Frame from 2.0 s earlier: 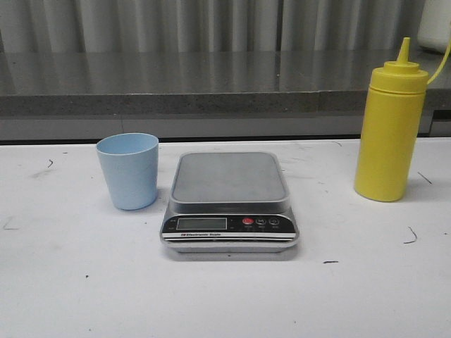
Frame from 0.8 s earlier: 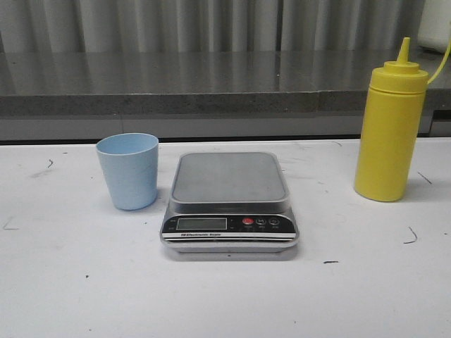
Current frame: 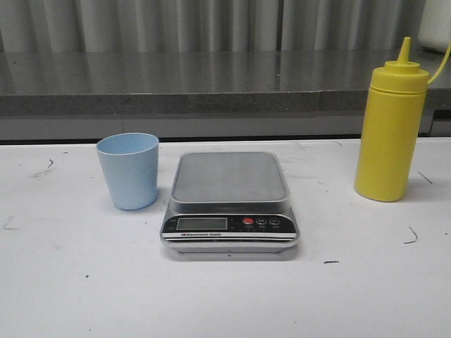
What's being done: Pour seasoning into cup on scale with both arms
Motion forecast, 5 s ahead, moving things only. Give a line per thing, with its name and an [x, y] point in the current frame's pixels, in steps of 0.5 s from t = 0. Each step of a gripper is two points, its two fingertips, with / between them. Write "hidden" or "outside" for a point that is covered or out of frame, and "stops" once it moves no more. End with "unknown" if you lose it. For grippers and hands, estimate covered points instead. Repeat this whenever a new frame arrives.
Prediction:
light blue cup: [129, 171] [129, 171] [129, 171] [129, 171] [129, 171] [129, 171] [137, 156] [196, 90] [234, 118] [226, 126] [223, 136]
robot's left gripper: outside outside outside [11, 68]/[57, 67] [79, 126]/[117, 127] [93, 156]/[116, 158] [108, 146]/[110, 146] [177, 68]/[178, 68] [206, 105]/[207, 105] [202, 110]/[203, 111] [200, 119]/[203, 119]

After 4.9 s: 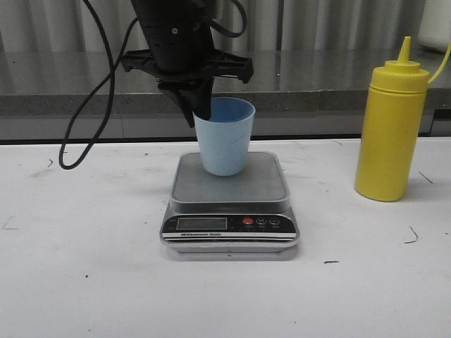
robot's left gripper: [200, 120]/[201, 120] [188, 111]/[215, 114] [126, 11]/[158, 12] outside outside stops
robot's right gripper: outside outside outside outside outside outside [448, 105]/outside [412, 139]/outside [391, 146]/[444, 147] [361, 137]/[408, 138] [358, 140]/[395, 139]

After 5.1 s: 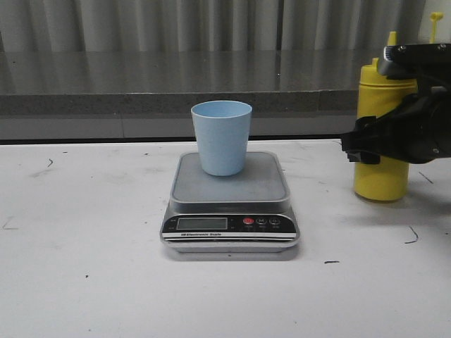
yellow squeeze bottle: [385, 126] [392, 71] [359, 64] [327, 58] [364, 38] [402, 18] [431, 14] [430, 70] [399, 91] [394, 114] [388, 120]
robot's right gripper: [357, 140]/[393, 138] [371, 99]/[402, 80] [331, 71]/[335, 31] [334, 78]/[327, 40] [328, 64]/[315, 27] [346, 45]/[361, 3] [430, 39]/outside [419, 106]/outside [368, 110]/[405, 103] [366, 129]/[401, 125] [349, 137]/[381, 130]

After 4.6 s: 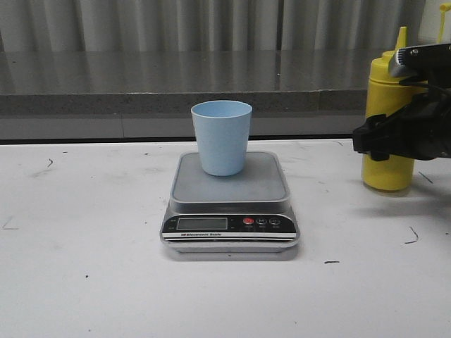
yellow squeeze bottle: [393, 118] [387, 121] [380, 123] stops
robot's right gripper: [365, 132]/[400, 128] [347, 137]/[380, 130] [349, 126]/[391, 118] [384, 138]/[432, 133] outside outside outside stops

